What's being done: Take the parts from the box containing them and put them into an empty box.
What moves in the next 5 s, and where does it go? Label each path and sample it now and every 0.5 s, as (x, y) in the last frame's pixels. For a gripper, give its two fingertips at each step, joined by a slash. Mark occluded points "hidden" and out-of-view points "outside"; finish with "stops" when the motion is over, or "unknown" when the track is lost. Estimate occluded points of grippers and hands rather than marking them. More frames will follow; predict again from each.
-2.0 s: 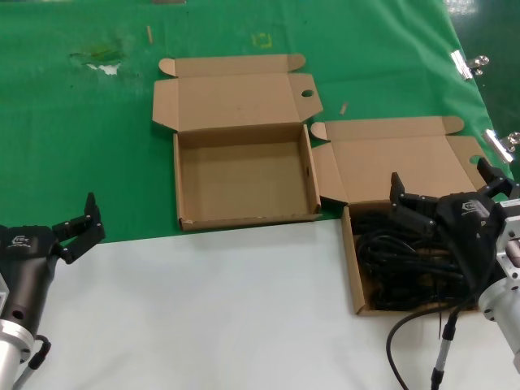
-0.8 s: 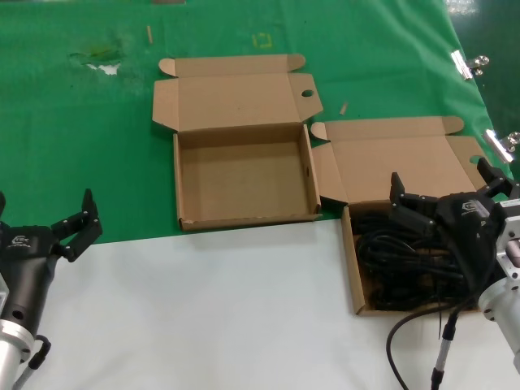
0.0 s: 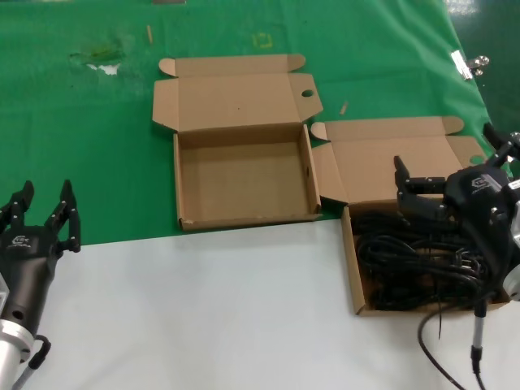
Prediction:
bundled black power cable: (423, 261) (423, 261) (423, 261) (423, 261) (423, 261) (423, 261) (423, 261) (422, 259) (420, 249) (382, 211) (324, 180)
robot's left gripper: (27, 183)/(67, 183) (41, 181)/(54, 181) stops
robot's right gripper: (399, 160)/(485, 127) (385, 182)/(457, 123) (403, 236)/(448, 160) (426, 284)/(450, 205) (444, 294)/(464, 218) (449, 292)/(466, 228) (447, 285)/(457, 248) (447, 270)/(450, 258) (445, 255)/(447, 248) (416, 212)/(418, 204) (340, 176)/(343, 169)

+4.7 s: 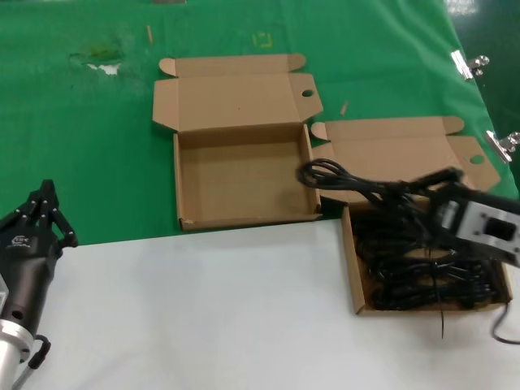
bundled black power cable: (363, 193) (298, 172) (256, 161) (248, 165) (249, 171) stops
robot's left gripper: (45, 180)/(50, 180) (45, 180)/(50, 180) (45, 180)/(50, 180) (45, 180)/(50, 180) (45, 180)/(50, 180) (45, 180)/(50, 180) (45, 180)/(51, 180) (37, 181)/(58, 181) (19, 185)/(73, 185) (3, 190)/(84, 190) outside/(90, 193)
robot's right gripper: (386, 195)/(388, 188) (313, 167)/(316, 160) (270, 165)/(272, 159) (270, 171)/(272, 165) (272, 173)/(276, 160) (290, 156)/(308, 124) (295, 157)/(328, 106) (297, 165)/(346, 105) (309, 164)/(370, 112) (328, 164)/(398, 122) (353, 166)/(431, 136)

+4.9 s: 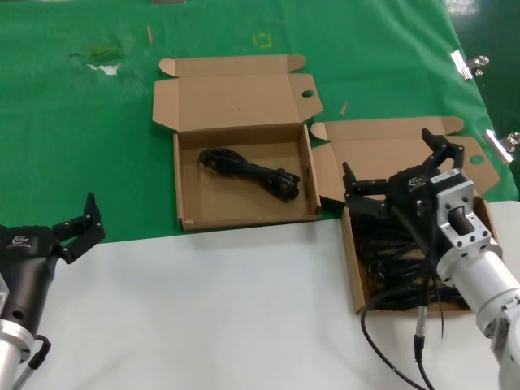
robot's right gripper: (348, 165)/(424, 133) (378, 169)/(459, 150) (390, 171)/(473, 157) stops

